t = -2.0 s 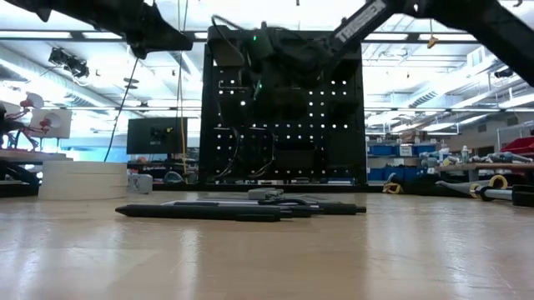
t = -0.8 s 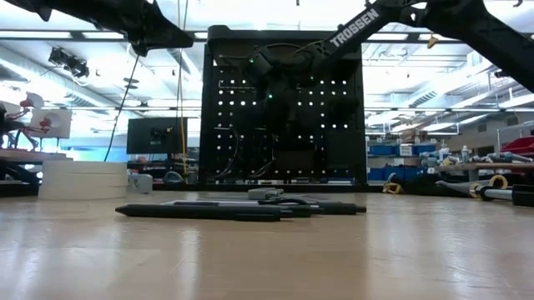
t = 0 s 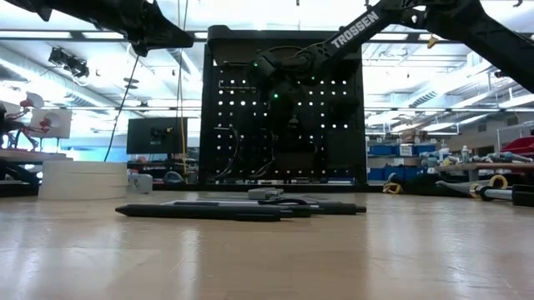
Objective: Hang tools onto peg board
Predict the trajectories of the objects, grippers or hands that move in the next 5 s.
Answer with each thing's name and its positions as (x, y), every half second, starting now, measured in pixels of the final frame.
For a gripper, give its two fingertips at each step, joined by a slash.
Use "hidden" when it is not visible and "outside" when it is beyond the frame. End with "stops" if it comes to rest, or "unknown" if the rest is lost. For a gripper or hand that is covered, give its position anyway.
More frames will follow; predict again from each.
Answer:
purple pen: (239, 206) (239, 206) (239, 206) (239, 206) (239, 206) (239, 206) (236, 207) (441, 235) (443, 234) (445, 232) (447, 231)
black click pen: (285, 208) (285, 208) (285, 208) (285, 208) (285, 208) (285, 208) (274, 205) (272, 201) (277, 174) (283, 146) (288, 119)
clear and black gel pen: (242, 209) (242, 209) (242, 209) (242, 209) (242, 209) (242, 209) (238, 210) (219, 217) stops
matte black pen: (204, 212) (204, 212) (204, 212) (204, 212) (204, 212) (204, 212) (204, 212) (191, 222) stops
robot's left gripper: (192, 44)/(193, 42) (192, 45)/(193, 43) (185, 50)/(186, 48) (179, 47)/(180, 45) (180, 42)/(181, 40) (182, 33)/(182, 30) (193, 54)/(193, 51) (200, 62)/(201, 60) (200, 64)/(200, 62) (196, 83)/(196, 80) (200, 80)/(201, 78)
robot's right gripper: (260, 139)/(279, 140) (261, 139)/(277, 139) (249, 133)/(276, 134) (261, 109)/(291, 106) (276, 74)/(298, 84) (351, 187)/(353, 176) (322, 228)/(324, 224) (313, 193)/(314, 191) (300, 115)/(304, 115) (303, 131)/(308, 131) (295, 123)/(305, 124)

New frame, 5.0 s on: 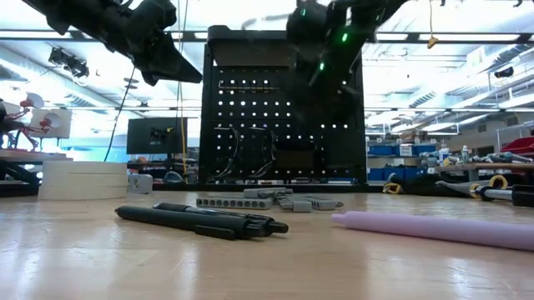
purple pen: (447, 231) (447, 231) (446, 232) (445, 227) (393, 174) (269, 58) (216, 16) (215, 18) (203, 49) (194, 71) (195, 68)
robot's left gripper: (200, 80)/(201, 78) (207, 61)/(207, 58) (216, 21)/(215, 16) (204, 19)/(204, 15) (190, 21)/(189, 16) (202, 22)/(197, 9) (223, 34)/(214, 18) (224, 21)/(223, 19) (213, 70)/(214, 69) (189, 93)/(190, 94) (196, 85)/(197, 86)
robot's right gripper: (295, 123)/(305, 124) (322, 87)/(327, 96) (361, 197)/(366, 198) (374, 236)/(379, 232) (287, 118)/(290, 120) outside outside outside outside (220, 19)/(239, 26) (194, 30)/(213, 38)

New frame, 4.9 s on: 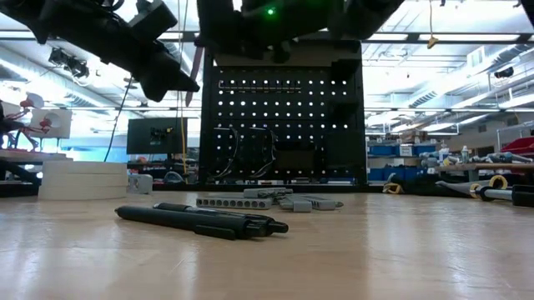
purple pen: (195, 68) (196, 68) (194, 71) (260, 85) (281, 112) (286, 131) (288, 141) (290, 149) (289, 154) stops
robot's left gripper: (196, 85)/(197, 87) (196, 84)/(198, 85) (193, 87)/(194, 90) (182, 78)/(185, 83) (190, 78)/(192, 82) (190, 78)/(192, 82) (190, 78)/(192, 82) (190, 79)/(192, 83) (191, 75)/(194, 79) (191, 75)/(193, 79) (196, 74)/(196, 76)
robot's right gripper: (197, 35)/(217, 43) (195, 30)/(204, 34) (203, 34)/(207, 35) (259, 46)/(263, 46) (280, 95)/(284, 94) (283, 109)/(287, 108) (281, 125)/(289, 125) (285, 113)/(294, 115) (310, 136)/(318, 135) (308, 135)/(316, 135) (282, 106)/(286, 110)

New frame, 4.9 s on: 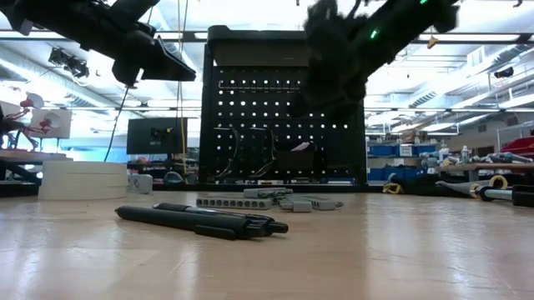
clear and black gel pen: (219, 217) (219, 217) (226, 214) (232, 211) (260, 209) (294, 209) (294, 209) (294, 209) (307, 143) (276, 120) (279, 128)
matte black pen: (191, 222) (191, 222) (185, 225) (178, 227) stops
robot's left gripper: (193, 75)/(195, 78) (206, 61)/(202, 58) (196, 81)/(190, 72) (226, 72)/(222, 58) (222, 106)/(218, 96) (225, 109)/(221, 102) (222, 120)/(218, 116) (224, 121)/(221, 118) (224, 121)/(221, 118) (222, 132)/(221, 130) (217, 140)/(217, 140)
robot's right gripper: (288, 105)/(294, 109) (225, 137)/(239, 140) (249, 228)/(267, 220) (251, 219)/(260, 215) (263, 118)/(265, 119) (300, 81)/(302, 83) (308, 190)/(314, 190) (309, 227)/(315, 222) (283, 138)/(285, 139) (279, 94)/(281, 94) (286, 95)/(288, 94)

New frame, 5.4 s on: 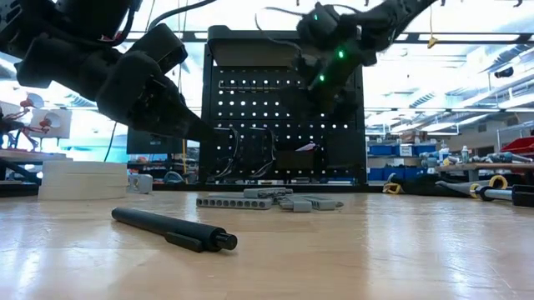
clear and black gel pen: (282, 136) (283, 151) hidden hidden hidden hidden hidden hidden hidden hidden hidden
matte black pen: (174, 229) (174, 229) (174, 229) (174, 229) (174, 229) (171, 227) (189, 187) (266, 97) (283, 125) (288, 149) hidden
robot's left gripper: (218, 139)/(218, 138) (219, 138)/(218, 137) (219, 138)/(218, 137) (227, 121)/(226, 118) (233, 101)/(232, 97) (233, 101)/(232, 97) (217, 77)/(214, 71) (195, 23)/(191, 11) (195, 35)/(190, 25) (195, 37)/(190, 27) (197, 28)/(192, 17)
robot's right gripper: (298, 115)/(301, 115) (296, 121)/(302, 121) (286, 107)/(295, 109) (246, 96)/(257, 102) (158, 178)/(201, 173) (181, 253)/(208, 245) (251, 184)/(255, 182) (301, 86)/(304, 86) (308, 122)/(311, 122) (297, 121)/(309, 122) (362, 86)/(375, 93)

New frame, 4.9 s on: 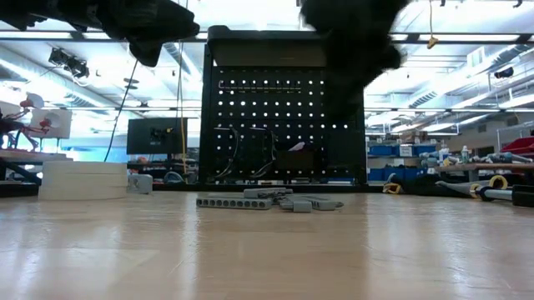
black C-clamp: (516, 194) (516, 194) (516, 194) (511, 195) (466, 158) (384, 76) (338, 31) (319, 17) (306, 2) (305, 13) (270, 28)
robot's left gripper: (196, 29)/(192, 19) (199, 9)/outside outside outside outside (201, 24)/(194, 5) (234, 13)/outside (256, 3)/outside outside outside (236, 8)/(235, 0)
robot's right gripper: (325, 98)/(336, 101) (480, 88)/(503, 80) (493, 164)/(529, 161) (498, 201)/(520, 201) (468, 183)/(475, 183) (349, 14)/(352, 24) outside outside outside outside outside

